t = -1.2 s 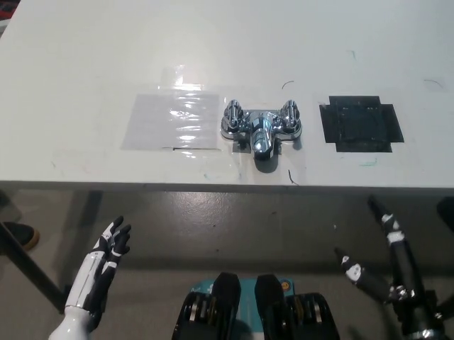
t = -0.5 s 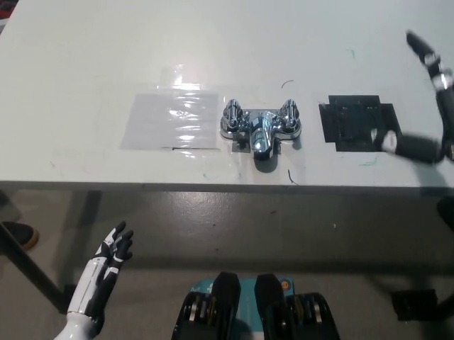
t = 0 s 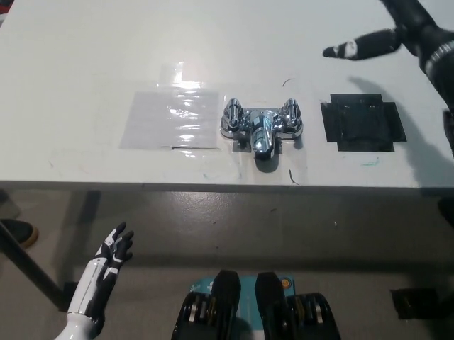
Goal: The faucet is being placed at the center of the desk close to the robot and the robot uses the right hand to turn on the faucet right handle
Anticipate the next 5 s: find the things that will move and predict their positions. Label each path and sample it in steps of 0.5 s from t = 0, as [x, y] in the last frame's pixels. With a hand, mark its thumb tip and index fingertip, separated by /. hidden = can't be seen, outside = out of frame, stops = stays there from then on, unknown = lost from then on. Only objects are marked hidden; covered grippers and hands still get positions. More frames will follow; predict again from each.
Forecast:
left hand: [104, 243]/[124, 223] [104, 242]/[125, 221] [103, 235]/[124, 214] [102, 233]/[123, 212] [102, 232]/[124, 211] [102, 232]/[123, 210] [103, 232]/[125, 211] [103, 232]/[124, 211] [103, 231]/[124, 210] [102, 229]/[124, 208] [101, 226]/[123, 205]
right hand: [324, 53]/[358, 0] [289, 61]/[297, 1] [254, 79]/[248, 18] [264, 89]/[259, 31] [279, 100]/[279, 47] [284, 107]/[289, 55] [286, 113]/[286, 66] [284, 115]/[279, 74] [284, 117]/[284, 77] [285, 120]/[291, 82] [291, 119]/[299, 88]

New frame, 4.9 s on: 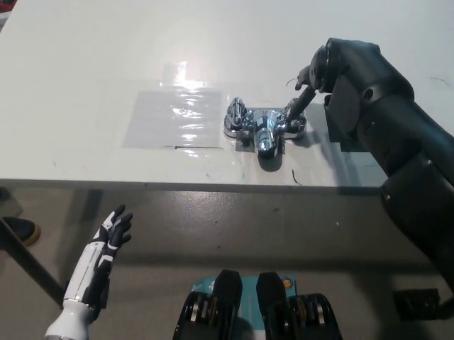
chrome faucet lever handle: [297, 111] [302, 108] [306, 104] [308, 99] [306, 98] [305, 100] [304, 101] stops
left hand: [101, 227]/[123, 205] [101, 225]/[123, 203] [101, 220]/[123, 199] [101, 219]/[124, 198] [102, 217]/[125, 196] [103, 216]/[126, 195] [104, 218]/[126, 197] [106, 218]/[127, 198] [110, 210]/[131, 191] [112, 184]/[133, 165] [110, 174]/[130, 155]
right hand: [289, 119]/[297, 89] [297, 117]/[309, 85] [308, 113]/[321, 81] [313, 106]/[330, 70] [331, 103]/[344, 66] [353, 67]/[363, 29] [362, 61]/[369, 19] [351, 137]/[361, 80] [354, 165]/[372, 97] [388, 159]/[417, 81] [392, 192]/[440, 118]

